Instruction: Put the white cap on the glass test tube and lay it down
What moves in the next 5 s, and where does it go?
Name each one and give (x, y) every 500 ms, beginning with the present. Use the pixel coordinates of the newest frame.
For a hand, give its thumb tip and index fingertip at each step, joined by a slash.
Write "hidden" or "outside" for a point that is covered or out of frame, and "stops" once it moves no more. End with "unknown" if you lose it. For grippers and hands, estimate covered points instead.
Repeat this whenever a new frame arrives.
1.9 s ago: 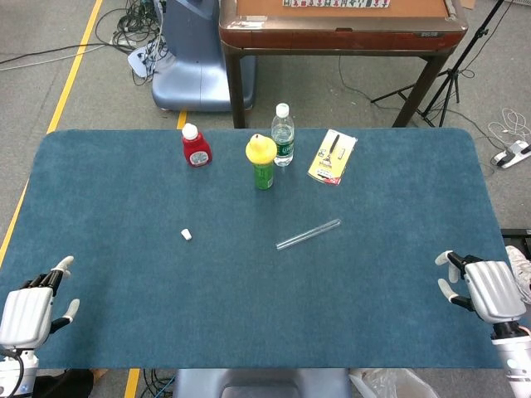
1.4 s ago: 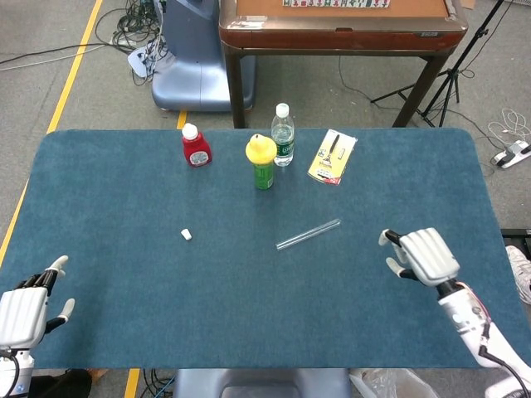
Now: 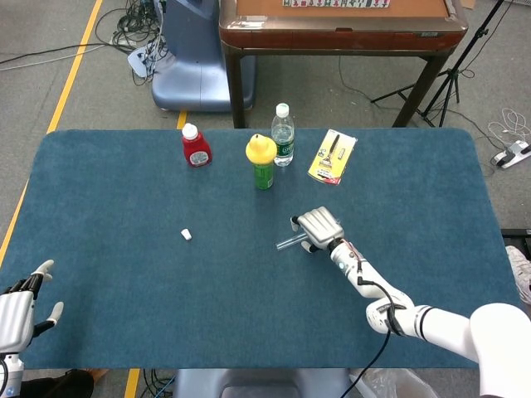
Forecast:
glass test tube: (308, 235) (308, 235) (308, 235) (309, 235) (308, 233) (312, 224) (328, 219) (344, 216) (347, 219) (350, 222) (353, 222)
left robot hand: (61, 303)/(52, 261) (63, 304)/(54, 263) (62, 305)/(54, 264) (60, 306)/(51, 264) (60, 300)/(51, 258) (79, 276)/(76, 237) (116, 253)/(119, 221) (150, 237)/(158, 212) (158, 245)/(166, 220) (169, 251)/(179, 227) (174, 252)/(183, 230)
right robot hand: (303, 243)/(295, 230) (303, 243)/(296, 231) (304, 242)/(298, 232) (304, 241)/(300, 235) (303, 239)/(299, 231) (305, 231)/(301, 222) (320, 226)/(317, 217) (336, 224)/(332, 215) (339, 228)/(335, 218) (341, 230)/(338, 220) (344, 229)/(341, 220)

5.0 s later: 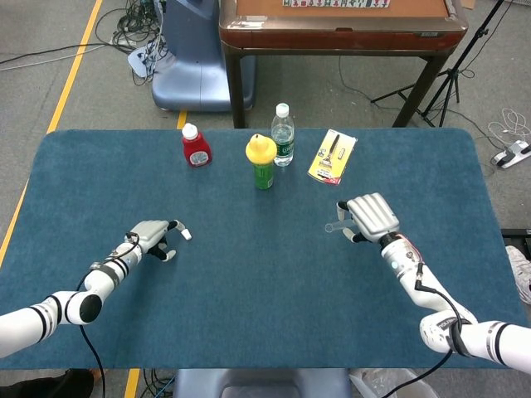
glass test tube: (353, 222) (354, 222) (355, 223) (356, 224) (357, 226) (358, 227) (358, 228) (358, 229) (359, 229) (357, 228) (341, 224)
small white cap: (186, 235) (192, 243) (194, 246) (194, 247) (194, 247) (194, 247) (194, 247) (194, 247) (194, 247) (192, 243) (184, 223)
left robot hand: (174, 252)/(183, 230) (179, 260)/(190, 237) (181, 267)/(194, 243) (181, 262)/(194, 239) (186, 255)/(195, 236) (189, 252)/(195, 239) (190, 252)/(195, 241) (192, 251)/(197, 241) (193, 251)/(196, 242) (192, 247)/(194, 237) (183, 228)/(184, 217)
right robot hand: (344, 229)/(341, 220) (345, 229)/(342, 220) (345, 229)/(342, 220) (346, 231)/(343, 222) (347, 233)/(344, 223) (349, 234)/(346, 224) (350, 234)/(346, 225) (350, 235)/(347, 226) (351, 235)/(348, 226) (349, 234)/(346, 225) (331, 230)/(328, 220)

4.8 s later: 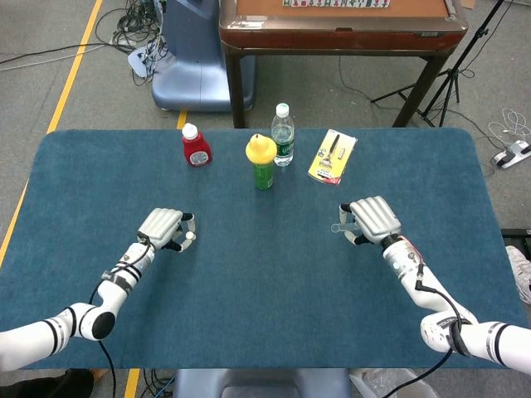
glass test tube: (354, 226) (320, 221) (285, 216) (266, 215) (256, 215) (254, 216) (254, 216) (254, 216) (254, 217) (253, 218) (262, 218)
small white cap: (191, 236) (173, 203) (184, 195) (208, 204) (223, 212) (228, 216) (229, 216) (227, 218) (228, 220) (228, 221) (235, 221)
left robot hand: (190, 240)/(192, 231) (172, 208)/(173, 197) (183, 201)/(184, 189) (206, 210)/(209, 199) (221, 217)/(225, 205) (227, 221)/(230, 209) (227, 222)/(231, 210) (226, 224)/(230, 211) (227, 226)/(230, 214) (227, 228)/(230, 216) (219, 226)/(234, 193)
right robot hand: (346, 232)/(344, 223) (308, 226)/(304, 216) (270, 223)/(266, 212) (250, 221)/(247, 210) (239, 221)/(237, 210) (236, 222)/(234, 211) (237, 223)/(234, 211) (237, 224)/(235, 212) (237, 224)/(235, 213) (237, 225)/(235, 214) (248, 224)/(245, 215)

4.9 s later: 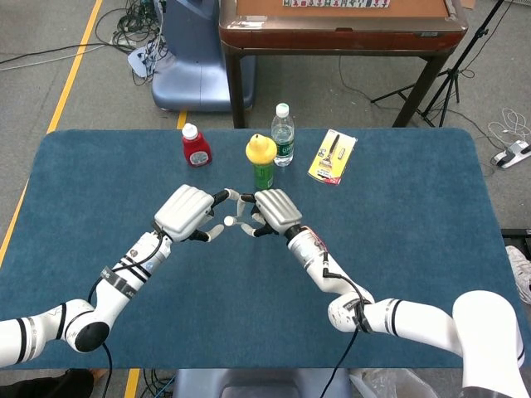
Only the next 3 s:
glass test tube: (257, 218) (280, 220) (281, 232) (274, 239) (266, 242) stops
small white cap: (231, 221) (251, 223) (250, 240) (241, 249) (233, 253) stops
left robot hand: (222, 226)/(238, 198) (204, 222)/(218, 174) (195, 225)/(207, 176) (191, 229)/(203, 180) (191, 233)/(203, 184) (190, 232)/(201, 184) (159, 228)/(165, 179)
right robot hand: (242, 224)/(239, 215) (271, 226)/(268, 217) (274, 239)/(269, 231) (267, 246)/(263, 238) (259, 249)/(255, 241) (259, 254)/(250, 233) (293, 243)/(284, 218)

